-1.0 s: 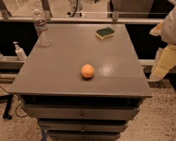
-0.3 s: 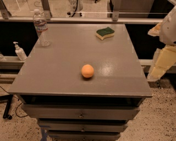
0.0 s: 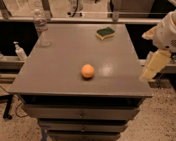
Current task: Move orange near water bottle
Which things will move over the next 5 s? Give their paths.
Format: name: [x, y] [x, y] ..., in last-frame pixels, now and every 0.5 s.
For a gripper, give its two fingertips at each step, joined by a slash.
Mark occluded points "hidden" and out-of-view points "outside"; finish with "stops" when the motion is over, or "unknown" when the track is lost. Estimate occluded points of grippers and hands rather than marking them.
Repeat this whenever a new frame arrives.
orange: [88, 71] [88, 71] [88, 71] [88, 71] [88, 71] [88, 72] [87, 73] [93, 61] [95, 58] [89, 53] [81, 44]
robot gripper with yellow fingers: [143, 80]/[143, 36] [127, 82]/[131, 43] [112, 85]/[119, 52] [98, 85]/[107, 55] [87, 84]/[96, 57] [80, 82]/[88, 61] [81, 77]/[85, 66] [87, 67]/[90, 55] [89, 63]/[92, 51] [82, 57]/[86, 46] [75, 47]/[78, 38]

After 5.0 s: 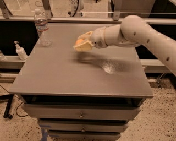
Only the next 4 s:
orange: [81, 44] [69, 38] [63, 37] [59, 38] [58, 38] stops
robot gripper with yellow fingers: [75, 47]/[78, 38] [64, 41]/[67, 33] [57, 39]/[61, 32] [53, 40]/[57, 32] [52, 40]/[56, 33] [52, 40]/[58, 32] [51, 44]/[62, 30] [56, 47]/[68, 29] [66, 48]/[78, 27]

